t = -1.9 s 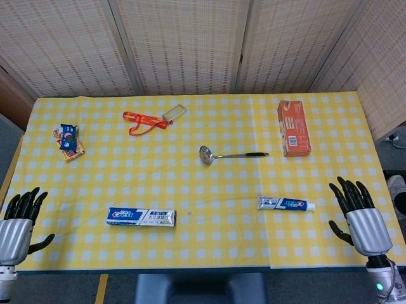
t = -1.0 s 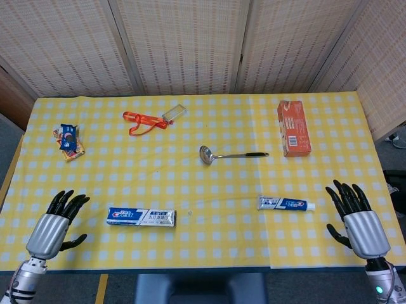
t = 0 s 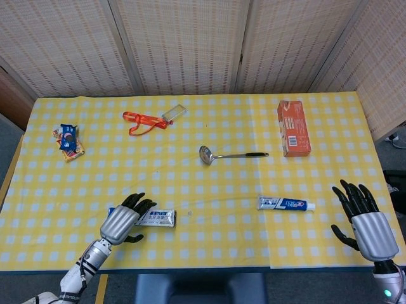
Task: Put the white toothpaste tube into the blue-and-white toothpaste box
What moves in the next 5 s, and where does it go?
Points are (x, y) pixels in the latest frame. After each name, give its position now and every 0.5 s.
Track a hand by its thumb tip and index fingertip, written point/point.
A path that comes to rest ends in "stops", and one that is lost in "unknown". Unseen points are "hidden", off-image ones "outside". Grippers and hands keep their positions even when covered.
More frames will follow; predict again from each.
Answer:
blue-and-white toothpaste box: (141, 217) (141, 217) (141, 217) (141, 217) (139, 216) (136, 215) (134, 214) (133, 217) (128, 216) (124, 215) (121, 215)
left hand: (143, 236)/(157, 204) (146, 233)/(159, 204) (150, 233)/(162, 206) (150, 230)/(160, 207) (150, 226)/(157, 205) (147, 224)/(154, 204) (143, 223)/(149, 203) (141, 227)/(148, 206) (137, 226)/(144, 205) (134, 225)/(140, 204) (130, 225)/(136, 203)
right hand: (332, 225)/(333, 187) (336, 224)/(337, 186) (337, 224)/(339, 186) (339, 225)/(342, 186) (340, 225)/(344, 186) (338, 221)/(337, 182) (323, 214)/(317, 182) (310, 212)/(303, 191) (297, 208)/(290, 190) (285, 209)/(278, 192) (278, 209)/(269, 192)

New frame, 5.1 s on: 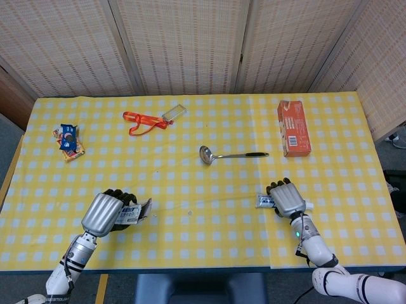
blue-and-white toothpaste box: (121, 215) (118, 213) (121, 215) (125, 218) (137, 218) (154, 223) (168, 223) (176, 223) stops
white toothpaste tube: (284, 203) (280, 202) (270, 198) (270, 193) (255, 186) (234, 186) (219, 186) (207, 188) (203, 189) (198, 192) (194, 197)
left hand: (129, 225)/(136, 203) (127, 223)/(133, 201) (129, 225)/(135, 203) (132, 227)/(139, 206) (151, 226)/(153, 205) (167, 231)/(167, 210) (179, 231)/(178, 210) (184, 231)/(184, 209) (184, 230)/(184, 209) (183, 228)/(181, 206) (183, 227)/(180, 204)
right hand: (276, 210)/(268, 193) (270, 208)/(263, 192) (263, 203)/(256, 186) (263, 196)/(263, 179) (253, 189)/(255, 173) (238, 184)/(239, 167) (222, 183)/(224, 165) (210, 184)/(211, 165) (205, 184)/(207, 165) (199, 188)/(200, 170) (195, 195)/(192, 173)

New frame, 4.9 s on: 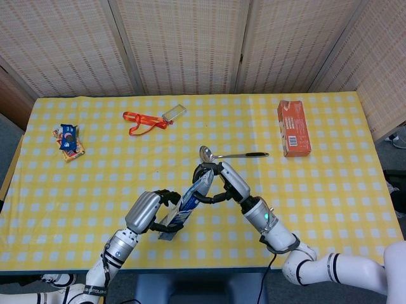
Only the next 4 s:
blue-and-white toothpaste box: (174, 220) (175, 224) (176, 227) (177, 216) (159, 201) (133, 199) (132, 210) (137, 215) (137, 216)
white toothpaste tube: (194, 196) (195, 201) (199, 206) hidden hidden hidden hidden hidden hidden
left hand: (183, 226)/(180, 203) (184, 230)/(181, 205) (186, 233)/(186, 208) (181, 224)/(176, 198) (163, 210)/(156, 184) (140, 207)/(138, 186) (140, 217)/(144, 197) (142, 223)/(149, 187) (76, 227)/(70, 185)
right hand: (194, 194)/(195, 175) (197, 200)/(181, 163) (199, 210)/(181, 156) (214, 220)/(187, 154) (233, 210)/(223, 144) (289, 224)/(282, 171) (316, 233)/(313, 185) (325, 231)/(325, 184) (348, 230)/(355, 185)

